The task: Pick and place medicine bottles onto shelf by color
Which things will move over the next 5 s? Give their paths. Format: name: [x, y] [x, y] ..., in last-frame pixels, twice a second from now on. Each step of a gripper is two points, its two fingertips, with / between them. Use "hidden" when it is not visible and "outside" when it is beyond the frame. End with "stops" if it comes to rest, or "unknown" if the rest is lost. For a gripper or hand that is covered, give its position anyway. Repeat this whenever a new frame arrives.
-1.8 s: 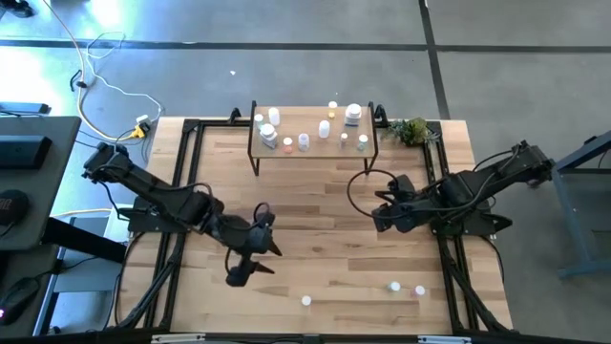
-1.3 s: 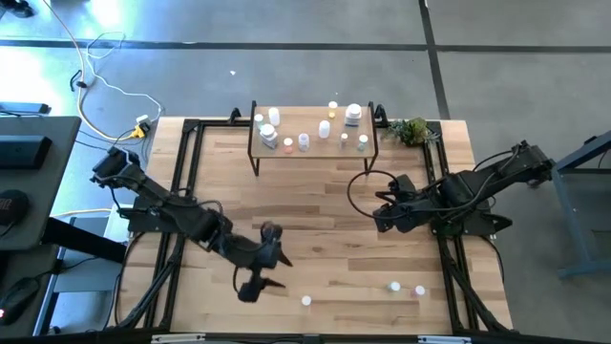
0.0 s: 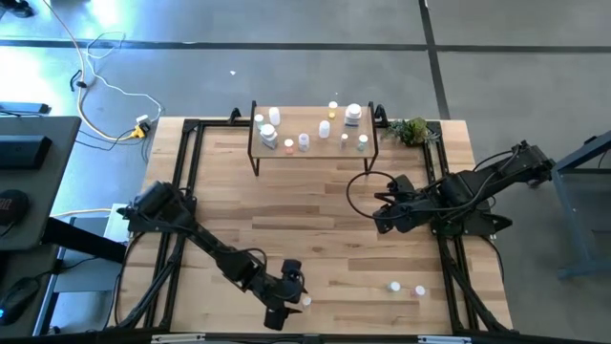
red bottle with white cap: [306, 302] [306, 302] [306, 302] [308, 295] [310, 267] [302, 197] [293, 128] [290, 105] [294, 112] stops
robot's left gripper: [306, 293]/[301, 311] [310, 292]/[306, 309] [309, 295]/[307, 305] [309, 297]/[307, 305] [319, 268]/[317, 275] [324, 201]/[324, 209] [302, 126]/[305, 132] [290, 94]/[294, 99] [297, 107]/[300, 112] stops
robot's right gripper: [376, 215]/[384, 211] [376, 215]/[384, 211] [376, 215]/[384, 211] [376, 216]/[385, 212] [376, 215]/[384, 211] [375, 211]/[384, 208] [375, 210]/[383, 206] [374, 204]/[382, 200] [373, 195]/[382, 192] stops

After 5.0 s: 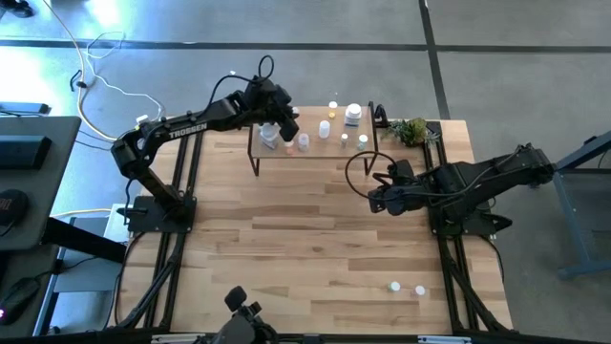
robot's left gripper: [294, 110]/[298, 115] [295, 114]/[299, 119] [294, 112]/[298, 118] [293, 111]/[299, 120] [293, 111]/[299, 119] [294, 102]/[301, 111] [292, 109]/[297, 119] [301, 166]/[300, 178] [295, 224]/[289, 237] [288, 253]/[280, 268] [285, 261]/[276, 275]
robot's right gripper: [373, 193]/[382, 190] [373, 193]/[382, 190] [373, 195]/[382, 192] [373, 195]/[382, 192] [373, 195]/[382, 192] [373, 196]/[382, 193] [379, 210]/[387, 206] [394, 238]/[403, 233] [399, 266]/[410, 260] [395, 284]/[407, 277] [389, 290]/[400, 283]

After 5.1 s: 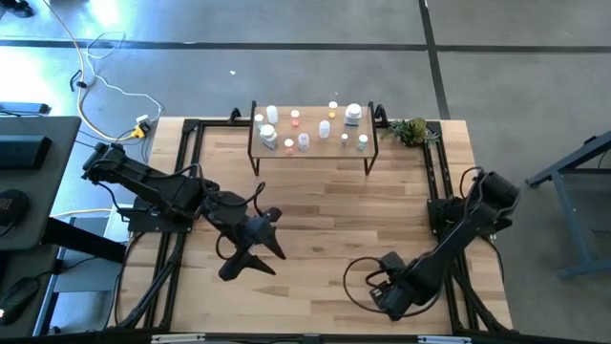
robot's left gripper: [285, 260]/[276, 275] [285, 260]/[276, 275] [289, 250]/[281, 264] [297, 214]/[292, 228] [297, 182]/[294, 196] [294, 158]/[294, 171] [291, 146]/[292, 158] [290, 140]/[291, 153] stops
robot's right gripper: [388, 290]/[400, 284] [392, 290]/[398, 286] [382, 298]/[388, 295] [355, 266]/[360, 262] [343, 203]/[348, 199] [350, 140]/[355, 136] [367, 118]/[371, 114] [370, 128]/[373, 124] [367, 133]/[371, 129] [371, 120]/[375, 117] [369, 128]/[373, 125]

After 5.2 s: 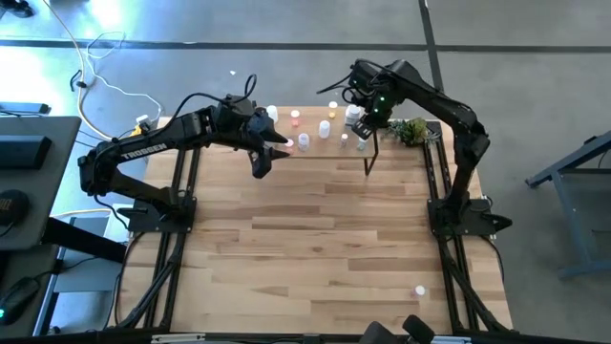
robot's left gripper: [287, 142]/[289, 154] [287, 142]/[289, 154] [287, 142]/[289, 154] [287, 142]/[289, 154] [287, 142]/[289, 154] [287, 142]/[289, 154] [284, 173]/[284, 185] [279, 215]/[275, 228] [275, 230]/[269, 245] [272, 237]/[266, 252] [271, 238]/[266, 253]
robot's right gripper: [368, 130]/[372, 126] [368, 130]/[372, 126] [365, 130]/[371, 124] [364, 130]/[371, 123] [363, 124]/[370, 118] [368, 119]/[376, 114] [369, 148]/[378, 142] [374, 203]/[383, 197] [383, 247]/[392, 242] [399, 275]/[409, 271] [416, 287]/[426, 284]

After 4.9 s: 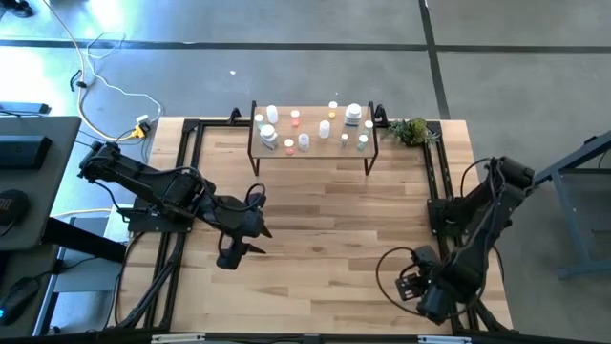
purple bottle with white cap: hidden hidden hidden hidden hidden hidden hidden hidden [347, 212] [344, 165] [354, 130]
robot's left gripper: [271, 238]/[266, 253] [271, 238]/[266, 253] [271, 238]/[266, 253] [272, 236]/[267, 251] [272, 236]/[267, 251] [272, 236]/[267, 251] [273, 234]/[268, 248] [279, 205]/[280, 224] [292, 197]/[294, 214] [303, 175]/[307, 191] [301, 165]/[306, 181]
robot's right gripper: [413, 285]/[424, 282] [415, 290]/[426, 287] [416, 291]/[426, 288] [416, 291]/[427, 288] [415, 292]/[425, 289] [418, 293]/[424, 291] [395, 289]/[401, 287] [367, 257]/[371, 254] [350, 212]/[354, 209] [347, 168]/[350, 164] [362, 126]/[365, 121]

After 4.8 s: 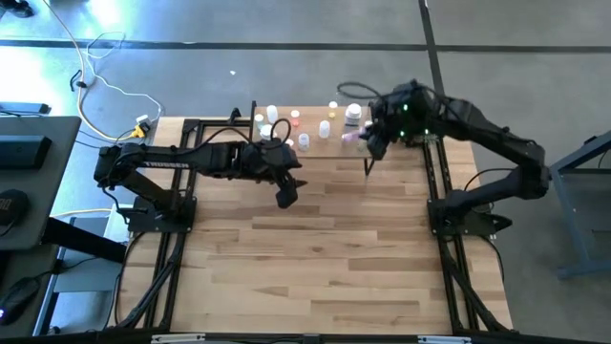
purple bottle with white cap: [352, 136] [357, 121] [352, 122] [350, 125] stops
robot's right gripper: [359, 139]/[362, 135] [361, 122]/[364, 118] [357, 128]/[359, 122] [357, 131]/[359, 126] stops

